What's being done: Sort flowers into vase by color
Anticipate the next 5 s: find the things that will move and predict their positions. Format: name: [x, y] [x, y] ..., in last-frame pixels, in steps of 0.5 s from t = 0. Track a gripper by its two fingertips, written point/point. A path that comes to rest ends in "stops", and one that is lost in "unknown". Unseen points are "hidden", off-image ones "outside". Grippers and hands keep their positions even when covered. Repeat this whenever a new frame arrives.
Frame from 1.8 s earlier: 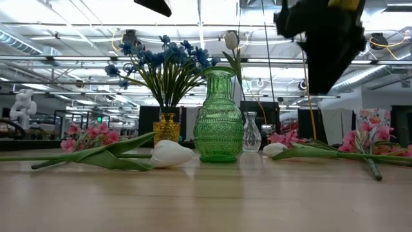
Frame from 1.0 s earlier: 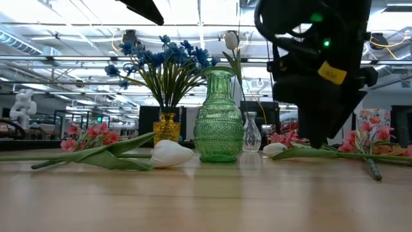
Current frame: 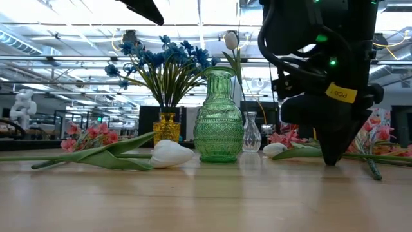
white tulip: [309, 153] [297, 143] [303, 31] [304, 16] [266, 16] [260, 30] [264, 45] [261, 53] [261, 53] [258, 57] [253, 64]
robot's left gripper: [164, 28]/[163, 27] [164, 28]/[163, 27] [164, 28]/[163, 27] [164, 28]/[163, 26] [171, 20]/[171, 18] [172, 19]/[171, 18] [171, 20]/[172, 17] stops
robot's right gripper: [330, 164]/[334, 160] [326, 148]/[326, 147] [293, 35]/[294, 35] [291, 5]/[292, 5] [257, 8]/[257, 8] [257, 37]/[257, 37] [262, 47]/[262, 47] [256, 58]/[257, 59] [260, 50]/[260, 51] [256, 61]/[256, 61] [251, 71]/[253, 73]

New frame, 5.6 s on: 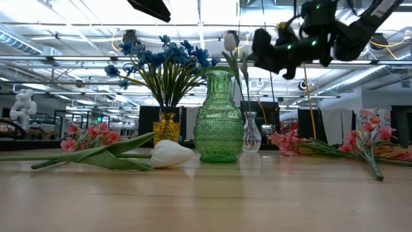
white tulip: [119, 156] [119, 156] [119, 156] [119, 156] [119, 156] [119, 156] [119, 156] [122, 133] [128, 76] [134, 18] [160, 11]
robot's left gripper: [170, 25]/[170, 22] [165, 21]/[159, 13] [137, 8]/outside [80, 120]/[37, 121] [95, 153]/[69, 165] [88, 158]/[65, 169] [79, 161]/[63, 167] [73, 173]/[66, 176] [65, 160]/[62, 161] [113, 46]/[111, 44] outside
robot's right gripper: [247, 59]/[254, 65] [261, 37]/[266, 47] [271, 10]/[267, 25] [272, 8]/[268, 25] [269, 15]/[265, 31] [270, 5]/[265, 21] [270, 5]/[265, 22] [270, 5]/[265, 22] [269, 1]/[264, 18] outside/[264, 15] outside

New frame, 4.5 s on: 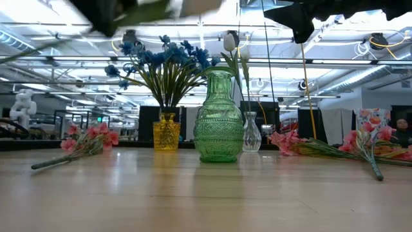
white tulip: [134, 18] [160, 11] [185, 7] [193, 13] [192, 16] [195, 16] [197, 16] [210, 18] [239, 21] [255, 25] [262, 29]
robot's left gripper: [113, 46]/[111, 44] outside outside outside outside outside outside outside [179, 17]/[180, 12] [178, 19]/[176, 12] [155, 9]/outside
robot's right gripper: outside/[264, 15] outside outside outside outside outside outside outside [249, 14]/[249, 14] [250, 38]/[250, 38] [260, 47]/[260, 47]

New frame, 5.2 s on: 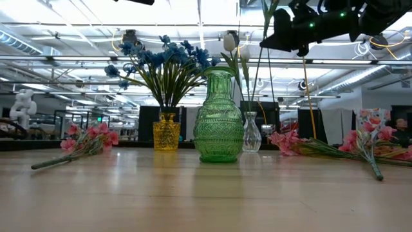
white tulip: [265, 31] [262, 39] [260, 43] [259, 48] [254, 59] [259, 63] stops
robot's right gripper: [260, 46]/[260, 46] [257, 57]/[257, 57] [254, 63]/[254, 63] [255, 69]/[255, 69] [250, 80]/[251, 80] [248, 81]/[252, 82] [253, 74]/[260, 77] [264, 68]/[272, 74] [266, 94]/[271, 98] [262, 120]/[263, 120] [262, 129]/[262, 129]

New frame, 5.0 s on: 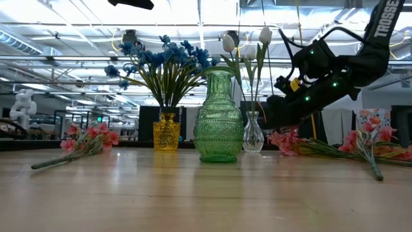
pink flower bunch: [85, 144] [85, 144] [85, 144] [85, 144] [85, 144] [89, 144] [99, 142] [109, 140] [140, 92] hidden hidden
robot's left gripper: [154, 12]/[152, 2] [131, 23]/outside [92, 94]/[103, 83] [54, 127]/[80, 128] [59, 146]/[89, 147] [64, 156]/[93, 159] [77, 158]/[81, 159] [73, 152]/[74, 152] [76, 99]/[76, 98] outside outside
robot's right gripper: [262, 129]/[262, 129] [272, 120]/[272, 121] [272, 98]/[272, 98] [275, 93]/[275, 93] [276, 88]/[276, 88] [276, 88]/[276, 88] [276, 88]/[276, 88] [276, 88]/[276, 88] [277, 89]/[277, 89] [271, 64]/[271, 64] outside

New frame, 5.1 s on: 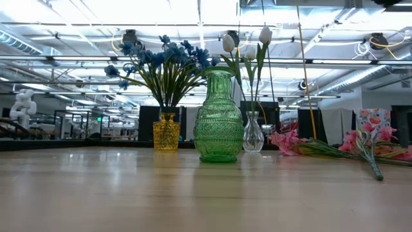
pink flower bunch: hidden hidden hidden hidden hidden hidden hidden hidden [239, 9] [234, 13] [229, 18]

